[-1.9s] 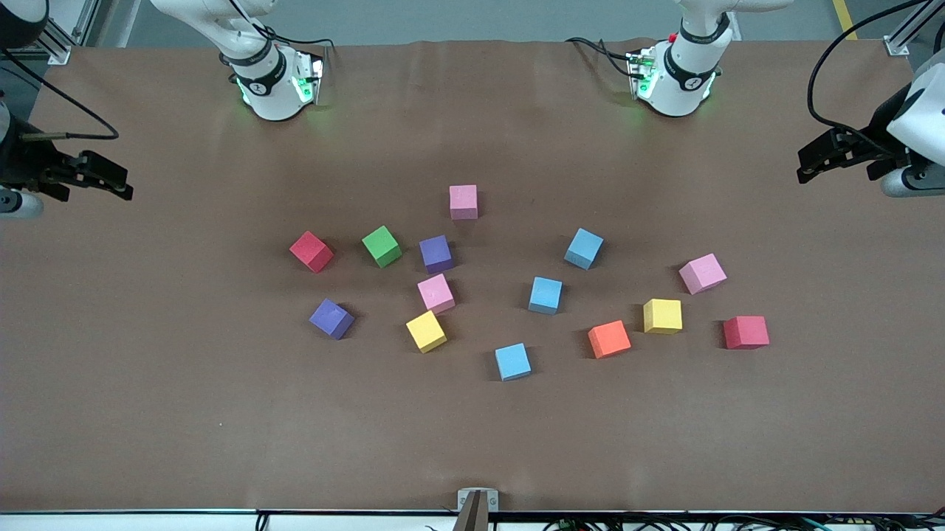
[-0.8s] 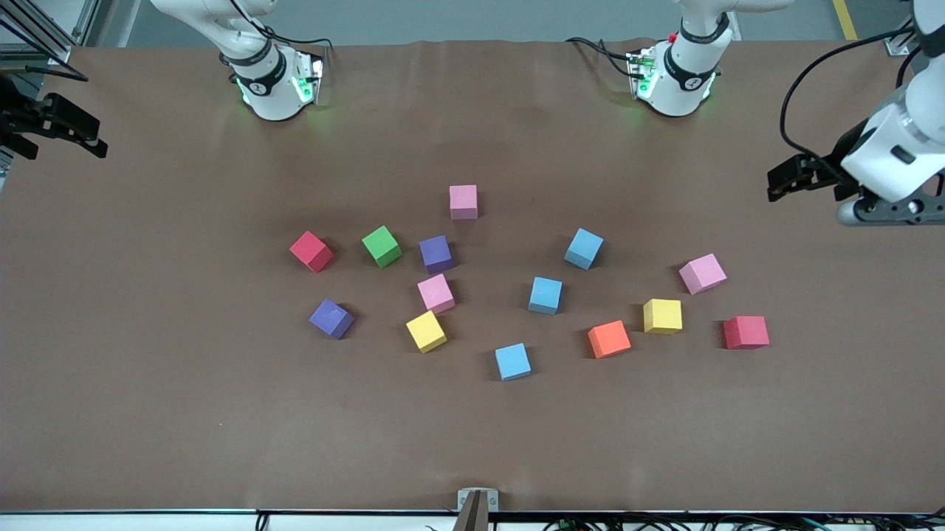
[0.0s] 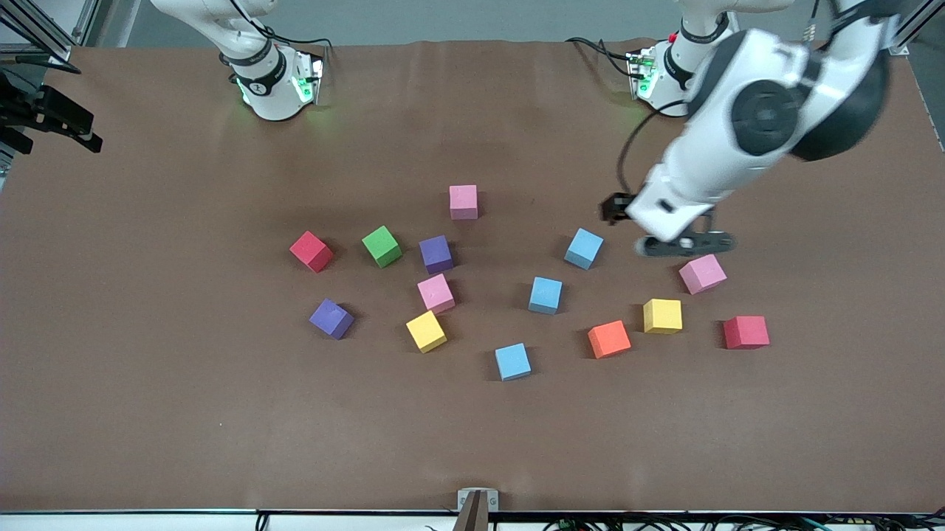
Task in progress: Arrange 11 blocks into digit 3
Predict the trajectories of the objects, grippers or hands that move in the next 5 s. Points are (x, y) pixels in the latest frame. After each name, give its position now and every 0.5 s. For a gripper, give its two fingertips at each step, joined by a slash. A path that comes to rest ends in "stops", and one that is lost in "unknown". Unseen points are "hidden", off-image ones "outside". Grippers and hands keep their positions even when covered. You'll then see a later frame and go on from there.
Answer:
robot's left gripper: (612, 221)/(662, 218) (478, 205)/(519, 199) (446, 198)/(483, 192) (446, 202)/(480, 196) (459, 202)/(482, 200) (468, 201)/(490, 200) (468, 197)/(495, 196) (457, 196)/(494, 193) (467, 208)/(506, 201) (525, 260)/(566, 255) (552, 283)/(593, 287)

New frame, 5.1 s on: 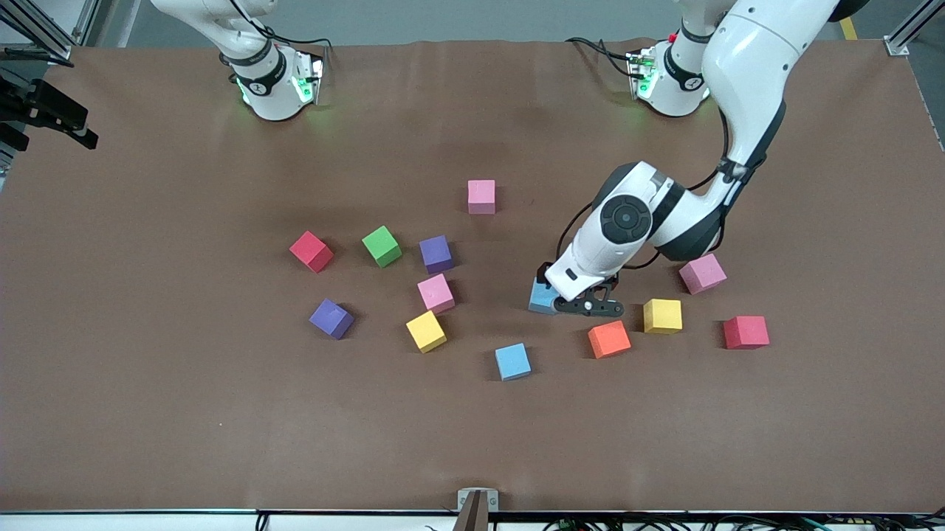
light blue block: (545, 295) (545, 295) (545, 295) hidden hidden hidden hidden (537, 233) (528, 221) (518, 213) (513, 205)
robot's left gripper: (549, 285)/(590, 289) (533, 291)/(572, 293) (523, 287)/(562, 292) (528, 293)/(563, 299) (528, 299)/(560, 303) (532, 307)/(556, 307) (530, 271)/(553, 264) (539, 241)/(553, 223) (532, 236)/(535, 215) (522, 225)/(521, 204) (519, 219)/(518, 198)

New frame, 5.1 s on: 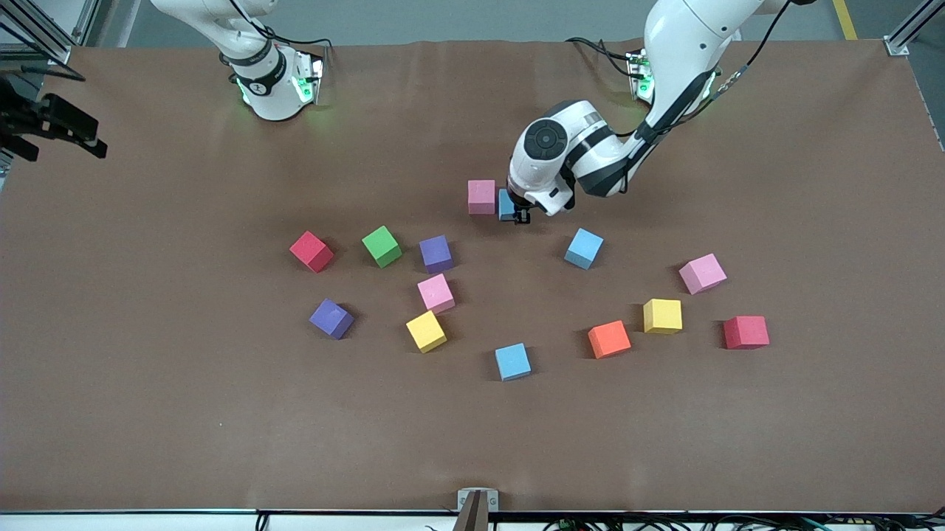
robot's left gripper: (517, 216)/(516, 196) (513, 212)/(513, 192) (514, 211)/(513, 190) (511, 209)/(511, 189) (510, 209)/(510, 188) (507, 212)/(508, 178) (510, 214)/(511, 179) (533, 228)/(535, 189) (585, 270)/(597, 226) (635, 279)/(658, 235) (689, 282)/(724, 245)
robot's right gripper: (41, 158)/(105, 156) (77, 226)/(134, 224) (119, 235)/(171, 239) (199, 244)/(246, 257) (290, 258)/(329, 281) (351, 246)/(375, 280) (393, 241)/(408, 275) (411, 238)/(425, 271) (417, 237)/(431, 270) (423, 236)/(436, 267) (429, 240)/(437, 260)

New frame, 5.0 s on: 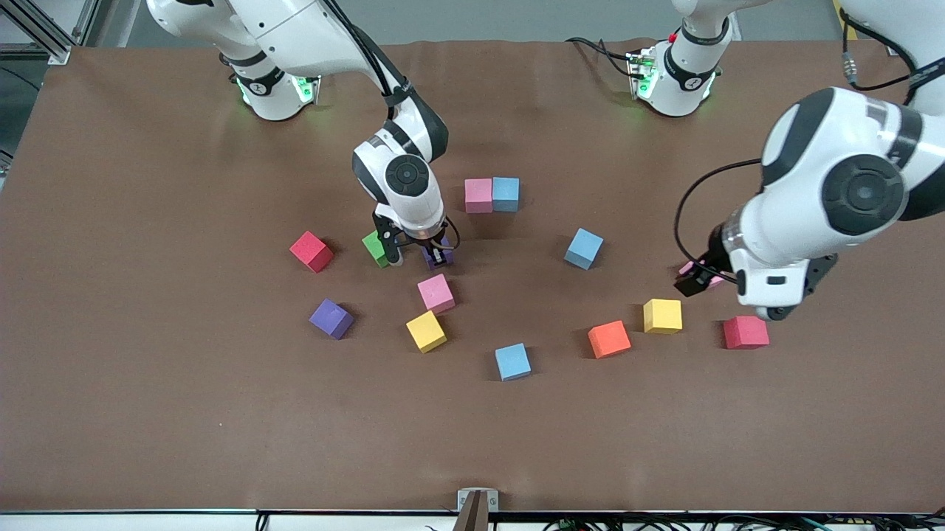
purple block: (437, 251) (436, 238) (439, 219) (444, 208) (449, 204) stops
robot's left gripper: (684, 281)/(719, 243) (723, 283)/(769, 259) (751, 258)/(810, 251) (790, 242)/(854, 241) (803, 192)/(863, 189) (800, 187)/(861, 184) stops
robot's right gripper: (429, 240)/(437, 260) (430, 233)/(435, 253) (434, 209)/(437, 228) (440, 199)/(442, 218) (444, 194)/(446, 213) stops

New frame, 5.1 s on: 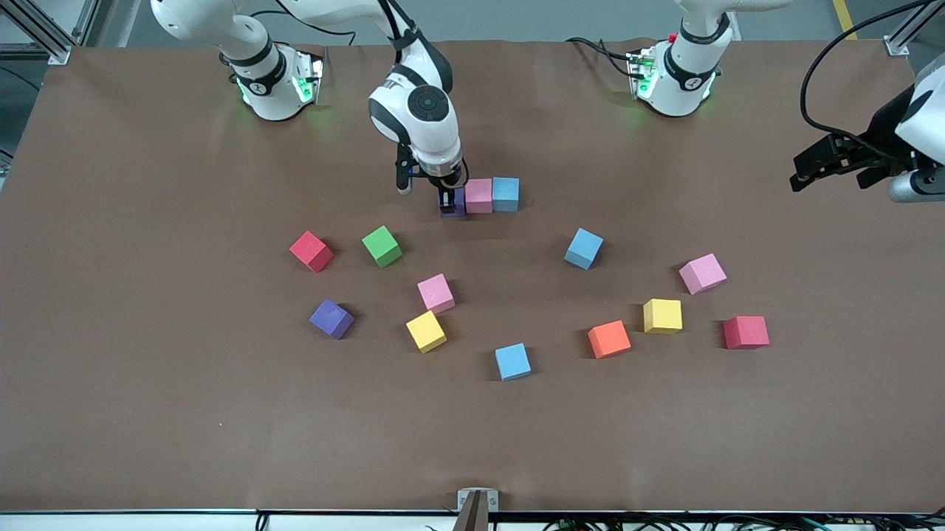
robot's right gripper: (448, 190)/(449, 209) (448, 190)/(449, 209) (447, 180)/(448, 212) (448, 180)/(449, 212) (445, 179)/(446, 211) (428, 187)/(432, 221) (399, 217)/(415, 252) (410, 257)/(430, 291) (415, 269)/(435, 301) (420, 277)/(439, 308) (427, 280)/(447, 311)

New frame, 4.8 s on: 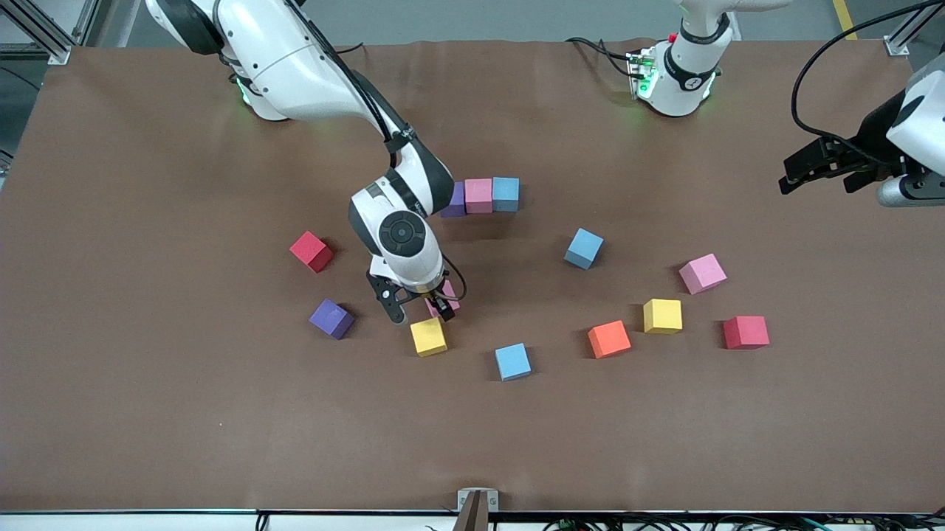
pink block: (442, 299) (437, 298) (437, 298) (437, 297) (436, 294) (444, 278) (442, 254) (440, 239) (447, 232) stops
robot's right gripper: (423, 279)/(443, 311) (428, 280)/(449, 312) (418, 278)/(441, 309) (419, 278)/(440, 305) (424, 284)/(441, 299) (433, 275)/(455, 277) (427, 252)/(450, 252) (427, 241)/(448, 239) (433, 233)/(455, 231) (438, 229)/(459, 227) (439, 228)/(460, 226)

